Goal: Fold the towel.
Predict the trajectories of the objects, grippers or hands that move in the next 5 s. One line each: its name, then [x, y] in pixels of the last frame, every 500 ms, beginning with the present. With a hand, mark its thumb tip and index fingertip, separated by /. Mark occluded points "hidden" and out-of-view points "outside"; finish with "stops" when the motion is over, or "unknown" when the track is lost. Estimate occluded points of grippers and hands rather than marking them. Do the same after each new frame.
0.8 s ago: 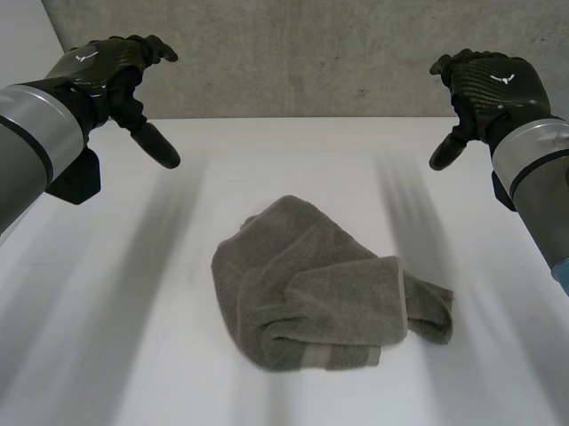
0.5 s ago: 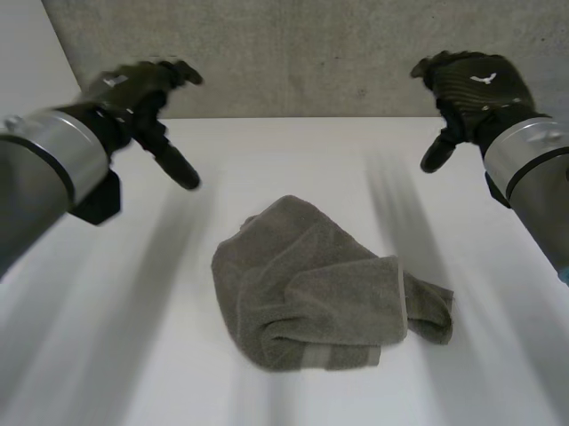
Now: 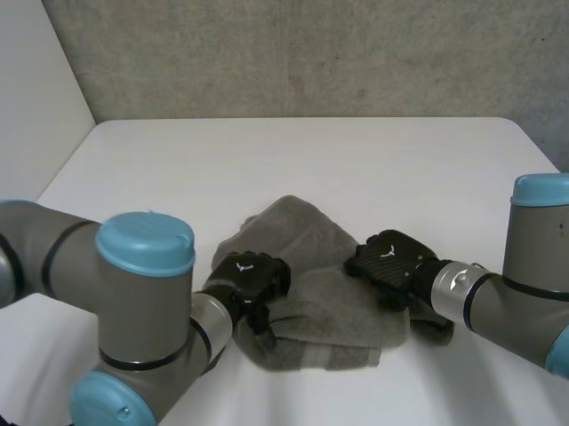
gray towel: [318, 292] [281, 250] [277, 265] [274, 277] [272, 273] [266, 259] [257, 253] [253, 256] [248, 227] [253, 159] [280, 164]
left robot hand: [269, 343]/[285, 291] [207, 217]/[216, 197] [193, 277]/[214, 225] [198, 325]/[227, 249] [258, 313]/[275, 256] [219, 252]/[223, 227] [203, 224]/[211, 193] [210, 240]/[219, 205] [206, 196]/[208, 161] [207, 133]/[215, 101] [208, 175]/[219, 143]
right robot hand: [388, 305]/[349, 271] [348, 247]/[334, 213] [374, 309]/[343, 247] [392, 356]/[352, 281] [394, 329]/[374, 298] [435, 250]/[422, 231] [402, 228]/[384, 187] [342, 255]/[320, 191] [325, 188]/[308, 149] [349, 132]/[334, 102] [394, 166]/[381, 139]

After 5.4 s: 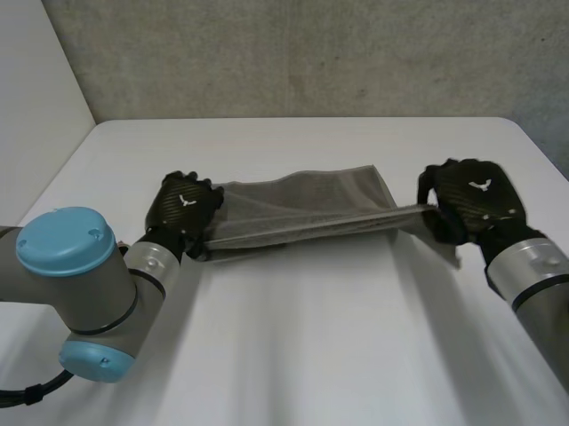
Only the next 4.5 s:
gray towel: [308, 212] [295, 208] [281, 205] [289, 180] [300, 194] [302, 114] [300, 214] [301, 206] [306, 212] [310, 218]
left robot hand: [204, 253]/[214, 217] [160, 197]/[172, 151] [132, 225]/[147, 181] [100, 171]/[115, 122] [154, 157]/[167, 128] [158, 123]/[167, 87] [189, 260]/[201, 234] [173, 251]/[188, 219] [183, 268]/[203, 215] [192, 285]/[218, 210]
right robot hand: [431, 219]/[421, 203] [458, 201]/[448, 187] [466, 172]/[455, 159] [479, 119]/[466, 102] [438, 134]/[423, 117] [454, 113]/[441, 85] [450, 257]/[437, 240] [474, 237]/[465, 221] [480, 234]/[471, 219] [486, 231]/[477, 217]

